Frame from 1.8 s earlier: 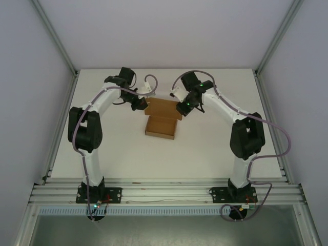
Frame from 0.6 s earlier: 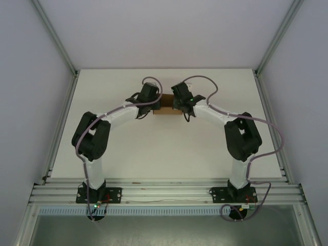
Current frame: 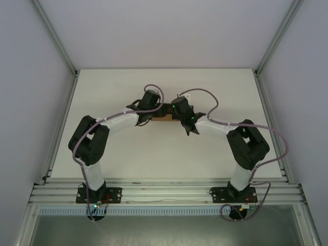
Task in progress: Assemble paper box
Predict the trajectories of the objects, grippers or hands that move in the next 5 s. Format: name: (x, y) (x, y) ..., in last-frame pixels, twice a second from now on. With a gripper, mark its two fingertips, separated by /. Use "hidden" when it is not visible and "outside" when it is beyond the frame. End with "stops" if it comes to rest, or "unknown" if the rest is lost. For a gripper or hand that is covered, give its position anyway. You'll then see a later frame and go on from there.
brown cardboard box: (166, 112) (164, 115) (162, 118) (161, 119) (161, 121) (161, 122) (159, 122) (160, 120) (167, 115) (173, 113) (174, 112)
robot's left gripper: (153, 107)/(165, 108) (143, 102)/(160, 102) (142, 107)/(156, 103) (146, 115)/(155, 112) (149, 116)/(155, 115) (149, 115)/(151, 114) (148, 114)/(149, 113) (146, 112)/(152, 109) (161, 99)/(172, 113) (163, 107)/(168, 125) (162, 108)/(165, 117)
robot's right gripper: (176, 107)/(176, 107) (174, 109)/(175, 109) (172, 113)/(174, 113) (171, 124)/(179, 120) (176, 127)/(192, 122) (172, 116)/(186, 116) (164, 118)/(175, 120) (161, 112)/(165, 114) (172, 104)/(176, 110) (176, 106)/(179, 112) (176, 105)/(180, 114)

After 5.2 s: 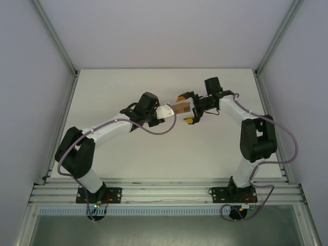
brown cardboard box: (175, 110) (172, 121) (171, 123) (169, 125) (168, 127) (168, 125) (169, 125) (169, 125) (168, 125) stops
robot's left gripper: (163, 109)/(164, 117) (161, 118)/(161, 125) (161, 123)/(160, 134) (162, 123)/(161, 133) (161, 123)/(161, 132) (162, 122)/(162, 130) (163, 121)/(163, 129) (162, 117)/(164, 130) (146, 111)/(156, 121) (152, 117)/(154, 119) (152, 118)/(153, 119)
robot's right gripper: (176, 101)/(182, 117) (203, 99)/(218, 103) (188, 122)/(197, 110) (183, 125)/(186, 114) (181, 119)/(181, 119) (180, 114)/(180, 114) (181, 114)/(181, 114) (181, 114)/(181, 114) (180, 115)/(180, 115) (179, 116)/(179, 116) (178, 119)/(178, 119)

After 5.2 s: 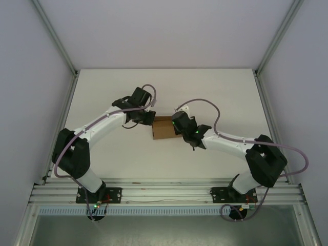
brown cardboard box: (167, 127) (166, 129) (167, 130) (168, 131) (168, 132) (168, 132) (169, 132) stops
robot's left gripper: (152, 119)/(153, 119) (152, 122)/(152, 122) (152, 124)/(153, 124) (152, 126)/(153, 126) (153, 129)/(154, 129) (154, 129)/(154, 129) (153, 128)/(154, 128) (147, 132)/(157, 134) (143, 126)/(156, 127) (149, 135)/(157, 135) (156, 134)/(158, 134)
robot's right gripper: (178, 120)/(178, 120) (177, 124)/(177, 124) (178, 124)/(178, 124) (178, 124)/(179, 124) (179, 124)/(179, 124) (175, 124)/(185, 121) (177, 115)/(186, 113) (180, 122)/(187, 121) (180, 122)/(187, 122) (180, 123)/(187, 122) (181, 122)/(184, 122)

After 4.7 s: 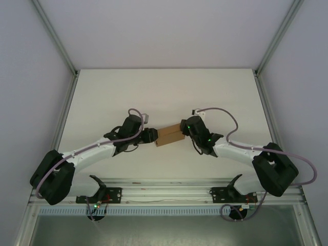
brown cardboard box: (169, 135) (169, 134) (169, 134) (169, 134) (169, 134) (169, 132) (171, 122) (173, 114) stops
robot's left gripper: (153, 136)/(158, 135) (157, 134)/(158, 134) (150, 127)/(161, 128) (123, 109)/(141, 106) (112, 114)/(129, 108) (111, 116)/(128, 111) (109, 115)/(127, 110) (109, 118)/(126, 113) (108, 118)/(126, 113) (105, 116)/(123, 111) (91, 114)/(109, 109)
robot's right gripper: (180, 123)/(186, 122) (182, 122)/(183, 122) (175, 120)/(183, 118) (168, 117)/(180, 102) (169, 137)/(162, 119) (168, 137)/(164, 127) (169, 120)/(167, 113) (169, 113)/(168, 106) (176, 126)/(172, 111) (177, 124)/(182, 105) (213, 108)/(232, 105)

